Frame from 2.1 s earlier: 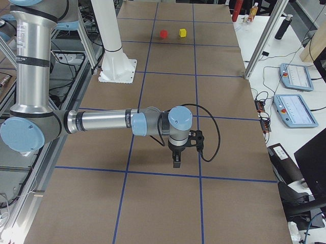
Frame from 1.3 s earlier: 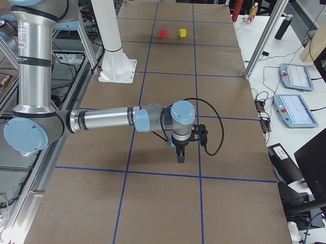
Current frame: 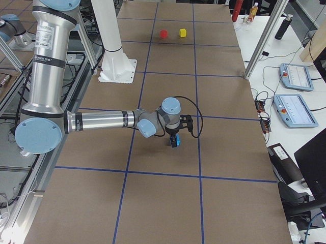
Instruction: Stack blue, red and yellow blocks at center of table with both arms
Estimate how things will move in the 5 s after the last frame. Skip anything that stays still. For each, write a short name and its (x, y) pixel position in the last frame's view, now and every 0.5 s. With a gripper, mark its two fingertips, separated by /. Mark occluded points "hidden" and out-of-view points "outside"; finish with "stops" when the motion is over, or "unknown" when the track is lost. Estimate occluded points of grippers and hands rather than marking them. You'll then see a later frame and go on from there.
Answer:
blue block: (175, 141) (175, 141) (175, 141) (175, 141) (175, 141) (181, 121) (191, 94) (190, 82) (187, 71) stops
robot's right gripper: (172, 131)/(174, 145) (170, 135)/(172, 148) (171, 133)/(174, 146) (172, 133)/(175, 146) (172, 137)/(174, 146) (176, 129)/(178, 137) (190, 91)/(191, 97) (188, 72)/(188, 76) (185, 70)/(185, 75) (185, 69)/(185, 74) (185, 68)/(185, 74)

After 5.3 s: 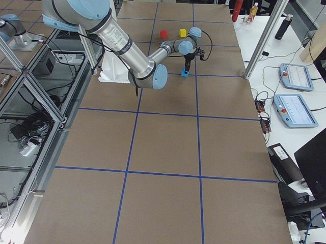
red block: (164, 34) (164, 34) (164, 34) (164, 34) (164, 34) (164, 34) (164, 34) (163, 33) (162, 31) (169, 36) (178, 43)
robot's left gripper: outside (179, 6)/(180, 10) (171, 18)/(170, 22) (169, 24)/(165, 28) (168, 27)/(163, 31) (168, 29)/(163, 33) (166, 31)/(161, 35) (164, 33)/(160, 36) (162, 32)/(159, 34) (167, 32)/(165, 34) (176, 41)/(175, 45)
robot's right gripper: (189, 62)/(188, 70) (195, 67)/(196, 76) (199, 78)/(202, 88) (199, 86)/(202, 96) (198, 88)/(201, 98) (198, 88)/(201, 98) (198, 88)/(201, 98) (199, 88)/(201, 98) (199, 87)/(202, 97) (203, 91)/(206, 101) (210, 111)/(216, 124)

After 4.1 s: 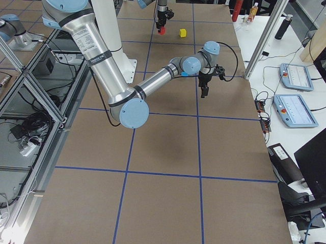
red block: (162, 30) (171, 38) (180, 44) (182, 50) (184, 55) (186, 60) (187, 62) (187, 64) stops
robot's left gripper: (162, 31)/(159, 33) (170, 33)/(168, 37) (178, 44)/(177, 48) (184, 54)/(182, 58) (185, 57)/(183, 61) (184, 59)/(182, 63) (186, 62)/(184, 66) (186, 63)/(185, 67) (185, 64)/(184, 68) stops
robot's right gripper: (200, 87)/(202, 97) (205, 95)/(209, 106) (210, 119)/(216, 133) (204, 139)/(209, 155) (198, 148)/(201, 165) (187, 152)/(189, 170) (181, 153)/(182, 170) stops

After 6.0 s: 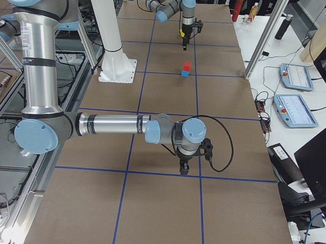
yellow block: (183, 33) (183, 33) (183, 33) (183, 33) (183, 33) (183, 33) (183, 33) (183, 32) (183, 31) (183, 36) (184, 47)
robot's left gripper: (187, 47)/(184, 53) (182, 24)/(180, 30) (182, 22)/(184, 28) (184, 26)/(187, 31) (183, 27)/(185, 32) (181, 30)/(183, 35) (181, 31)/(183, 36) (181, 32)/(181, 35) (182, 27)/(183, 31) (181, 41)/(181, 45) (184, 54)/(183, 57)

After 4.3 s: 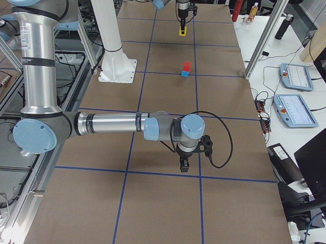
yellow block: (183, 31) (184, 42) (184, 53) (186, 57) (187, 59) (188, 61) stops
robot's left gripper: (182, 32)/(182, 36) (182, 50)/(182, 54) (186, 56)/(184, 60) (189, 59)/(187, 63) (189, 60)/(187, 64) (188, 60)/(187, 64) (188, 60)/(187, 64) (187, 60)/(185, 65) (188, 56)/(186, 62) (186, 35)/(184, 41) (189, 9)/(186, 15)

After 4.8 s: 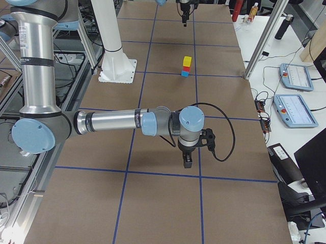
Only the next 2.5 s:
robot's left gripper: (187, 19)/(185, 25) outside/(188, 2) outside outside stops

